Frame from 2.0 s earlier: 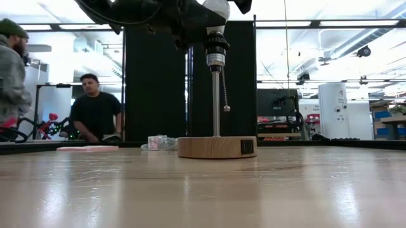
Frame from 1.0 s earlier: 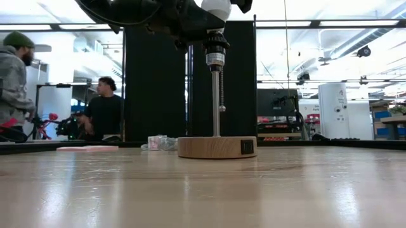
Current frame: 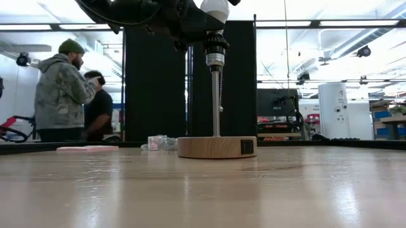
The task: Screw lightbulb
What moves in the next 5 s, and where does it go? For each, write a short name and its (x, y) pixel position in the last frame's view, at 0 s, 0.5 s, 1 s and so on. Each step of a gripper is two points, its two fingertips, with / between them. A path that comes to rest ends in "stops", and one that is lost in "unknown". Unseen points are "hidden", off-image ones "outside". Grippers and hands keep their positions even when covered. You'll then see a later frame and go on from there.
robot's right gripper: outside outside outside outside outside/(213, 6) outside/(212, 11) (217, 0)/(214, 16) (214, 2)/(212, 18) outside/(210, 16) (213, 3)/(212, 19) outside/(207, 16)

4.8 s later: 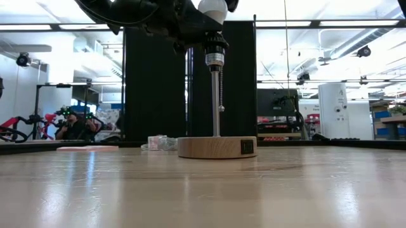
robot's left gripper: (222, 41)/(223, 33) (222, 41)/(223, 33) (222, 41)/(223, 33) (220, 45)/(221, 36) (214, 47)/(216, 35) (195, 30)/(195, 16) (179, 31)/(183, 16) (197, 71)/(196, 54) (218, 90)/(222, 82) (222, 71)/(226, 60) (224, 69)/(227, 62)
robot's right gripper: outside/(207, 15) (210, 2)/(209, 21) (210, 6)/(210, 22) (211, 6)/(210, 22) (213, 7)/(212, 23) stops

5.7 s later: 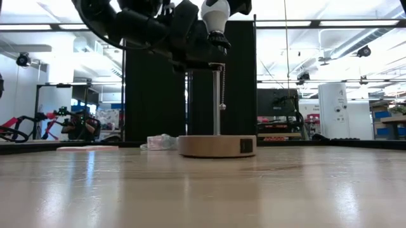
lamp with round wooden base: (217, 100) (215, 99) (214, 98) (210, 98) (202, 98) (193, 99) (188, 99) (187, 99) (187, 100) (187, 100) (189, 97)
white light bulb: (216, 16) (215, 18) (216, 20) (216, 22) (216, 24) (216, 26) (215, 27) (216, 27) (217, 27) (220, 26) (223, 23)
bundled white power cord with tag: (160, 142) (159, 142) (158, 142) (154, 141) (147, 139) (140, 137) (136, 135) (137, 133) (138, 132) (139, 131) (142, 131)
robot's left gripper: (225, 66)/(228, 60) (224, 64)/(228, 57) (221, 66)/(226, 59) (217, 67)/(223, 62) (215, 68)/(222, 64) (208, 68)/(215, 66) (205, 70)/(212, 69) (205, 69)/(210, 70) (208, 68)/(212, 69) (209, 66)/(213, 68) (210, 65)/(213, 67)
robot's right gripper: (209, 8)/(215, 23) (208, 9)/(216, 23) (208, 13)/(217, 27) (206, 17)/(219, 29) (207, 19)/(221, 31) (206, 21)/(222, 33) (205, 21)/(223, 33) (204, 21)/(223, 33) (207, 24)/(227, 35) (212, 27)/(231, 36) (212, 28)/(232, 35)

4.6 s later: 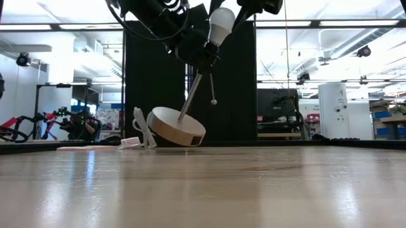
lamp with round wooden base: (187, 99) (189, 96) (192, 93) (194, 92) (195, 92) stops
white light bulb: (220, 26) (223, 22) (226, 18) (228, 15) (226, 16) (226, 16) (226, 16) (226, 16) (226, 15) (226, 15) (228, 12)
bundled white power cord with tag: (140, 131) (142, 131) (144, 131) (146, 131) (147, 131) (147, 131) (147, 131) (147, 131) (147, 131) (147, 132) (151, 132)
robot's left gripper: (209, 65)/(213, 68) (210, 65)/(214, 67) (216, 58)/(220, 59) (215, 60)/(220, 61) (216, 60)/(220, 61) (216, 60)/(220, 61) (216, 61)/(220, 61) (216, 61)/(220, 61) (216, 61)/(220, 61) (216, 61)/(220, 61) (220, 59)/(222, 59)
robot's right gripper: (212, 28)/(231, 35) (212, 28)/(232, 35) (213, 30)/(233, 37) (212, 29)/(235, 37) (212, 26)/(238, 36) (213, 19)/(239, 30) (213, 14)/(237, 25) (219, 10)/(244, 21) outside outside outside

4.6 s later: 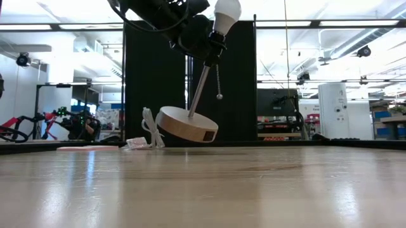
bundled white power cord with tag: (147, 132) (152, 133) (154, 133) (155, 134) (155, 134) (155, 134) (153, 134) (151, 135) (151, 135) (154, 135) (156, 135)
robot's right gripper: outside outside outside (241, 3)/outside (241, 10)/(220, 4) (236, 7)/(221, 5) (230, 7)/(224, 12) (221, 15)/(226, 23) (214, 10)/(228, 23) (209, 4)/(229, 22) outside/(230, 12)

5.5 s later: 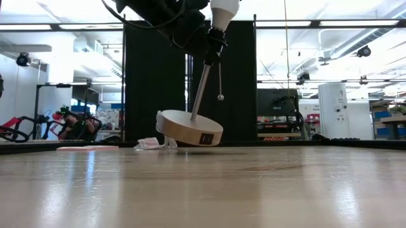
robot's right gripper: outside/(231, 3) outside (235, 3)/outside (230, 6)/(215, 5) (225, 3)/(218, 8) outside/(219, 9) outside/(222, 11) outside/(226, 15) outside/(223, 2) outside outside/(214, 0)

